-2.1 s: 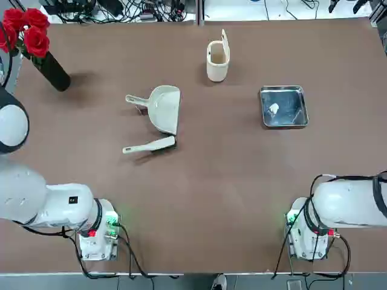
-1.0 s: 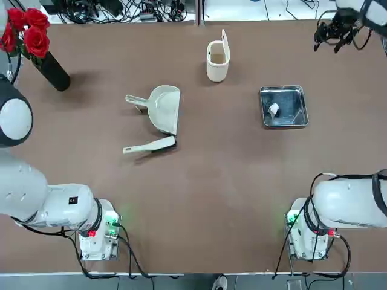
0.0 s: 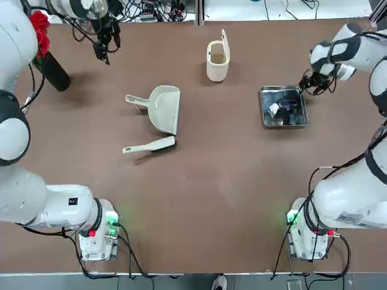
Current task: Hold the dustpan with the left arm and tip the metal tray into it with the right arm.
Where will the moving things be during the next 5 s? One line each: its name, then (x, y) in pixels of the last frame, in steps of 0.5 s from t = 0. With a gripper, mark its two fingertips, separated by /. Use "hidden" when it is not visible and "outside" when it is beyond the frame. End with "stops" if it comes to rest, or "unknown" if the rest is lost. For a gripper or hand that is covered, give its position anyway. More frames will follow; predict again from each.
pale green dustpan: (161, 108) (161, 108) (161, 108) (161, 108) (161, 108) (161, 108) (161, 106) (171, 101) (187, 96) (201, 91) (207, 91)
metal tray: (284, 107) (284, 107) (284, 107) (284, 107) (284, 106) (284, 100) (286, 87) (279, 79) (266, 76) (253, 72) (242, 64)
crumpled white paper: (273, 109) (273, 109) (273, 109) (274, 109) (273, 109) (273, 104) (273, 92) (264, 85) (249, 82) (233, 79) (220, 75)
left gripper: (109, 65)/(106, 52) (118, 83)/(117, 72) (127, 101)/(128, 91) (132, 108)/(133, 96) (133, 111)/(134, 98) (134, 109)/(135, 100) (135, 104)/(135, 98) (144, 101)/(145, 95) (159, 97)/(160, 91) (173, 94)/(173, 88) (179, 95)/(179, 88)
right gripper: (299, 92)/(313, 96) (299, 95)/(310, 99) (298, 98)/(307, 102) (300, 98)/(305, 100) (300, 97)/(304, 99) (301, 88)/(305, 90) (304, 73)/(308, 75) (299, 64)/(304, 65) (290, 59)/(294, 61) (278, 54)/(283, 56) (267, 47)/(271, 49)

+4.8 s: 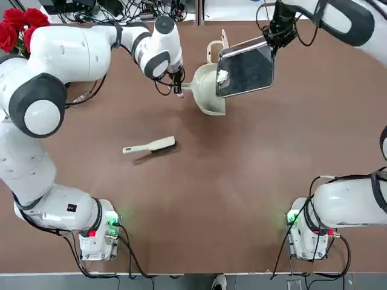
pale green dustpan: (207, 89) (207, 94) (207, 94) (208, 94) (208, 94) (208, 93) (207, 91) (201, 84) (196, 88) (186, 78) (172, 55)
metal tray: (246, 68) (238, 59) (236, 59) (230, 56) (227, 53) (227, 50) (231, 49) (243, 39) (271, 35) (288, 50) (294, 75)
crumpled white paper: (222, 76) (216, 72) (217, 75) (213, 79) (212, 80) (206, 92) (200, 98) (195, 91) (189, 94) (178, 83) (165, 62)
left gripper: (178, 94)/(178, 87) (179, 97)/(180, 91) (179, 97)/(180, 91) (180, 97)/(180, 91) (180, 97)/(180, 91) (180, 96)/(180, 90) (179, 94)/(179, 88) (173, 87)/(174, 81) (167, 87)/(168, 80) (156, 75)/(157, 69) (140, 56)/(142, 49)
right gripper: (270, 51)/(275, 52) (261, 42)/(265, 44) (254, 40)/(258, 42) (241, 36)/(246, 37) (234, 32)/(238, 34) (231, 29)/(235, 30) (239, 27)/(244, 29) (262, 19)/(266, 20) (297, 15)/(301, 17) (313, 34)/(317, 35) (315, 64)/(319, 66)

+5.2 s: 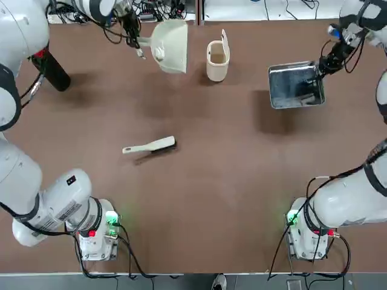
pale green dustpan: (166, 46) (170, 38) (180, 31) (184, 21) (186, 11) (194, 11) (203, 17) (206, 19) (210, 20) stops
metal tray: (296, 85) (290, 99) (287, 104) stops
crumpled white paper: (159, 53) (164, 45) (175, 40) (177, 30) (183, 25) (193, 29) (201, 37) (205, 41) (208, 45) (208, 48) (209, 51)
left gripper: (134, 48)/(135, 41) (140, 38)/(141, 31) (153, 32)/(154, 25) (158, 24)/(159, 18) (164, 12)/(165, 7) (175, 6)/(176, 1) (186, 6)/(188, 1) (191, 6)/(192, 1) (194, 7)/(195, 2) (196, 7)/(197, 2) (197, 8)/(198, 3)
right gripper: (316, 77)/(320, 79) (308, 94)/(312, 95) (305, 97)/(309, 98) (302, 96)/(309, 101) (308, 84)/(318, 89) (317, 58)/(333, 60) (325, 27)/(346, 27) (330, 8)/(355, 5) (333, 9)/(358, 6) (333, 9)/(358, 8) (332, 6)/(357, 4)

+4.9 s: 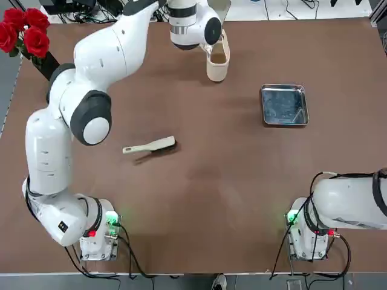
pale green dustpan: (212, 21) (215, 22) (215, 15) (193, 7) (179, 37) (166, 67) (160, 83) (161, 98) stops
crumpled white paper: (208, 49) (214, 58) hidden hidden hidden hidden hidden hidden hidden hidden hidden
left gripper: (197, 7)/(198, 2) (199, 9)/(200, 4) (199, 5)/(200, 1) (171, 3)/(171, 0) (154, 39)/(155, 32) (140, 67)/(140, 60) (134, 81)/(135, 75) (135, 97)/(137, 91) (136, 97)/(136, 90) (136, 102)/(137, 90) (136, 92)/(137, 79)
right gripper: (332, 7)/(357, 5) (332, 5)/(357, 3) (332, 5)/(357, 4) (332, 8)/(357, 7) (330, 12)/(354, 11) (325, 15)/(348, 13) (323, 15)/(347, 13) (324, 14)/(347, 12) (325, 13)/(349, 11) (326, 14)/(350, 12) (326, 16)/(349, 15)

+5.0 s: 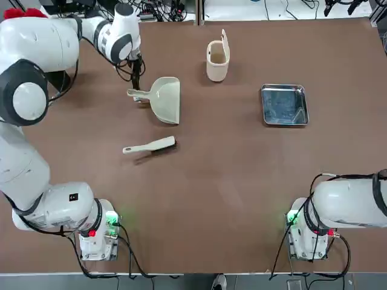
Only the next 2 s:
left gripper: (136, 92)/(137, 79) (119, 65)/(118, 53) (102, 38)/(99, 27) (80, 25)/(76, 15) (65, 23)/(62, 14)

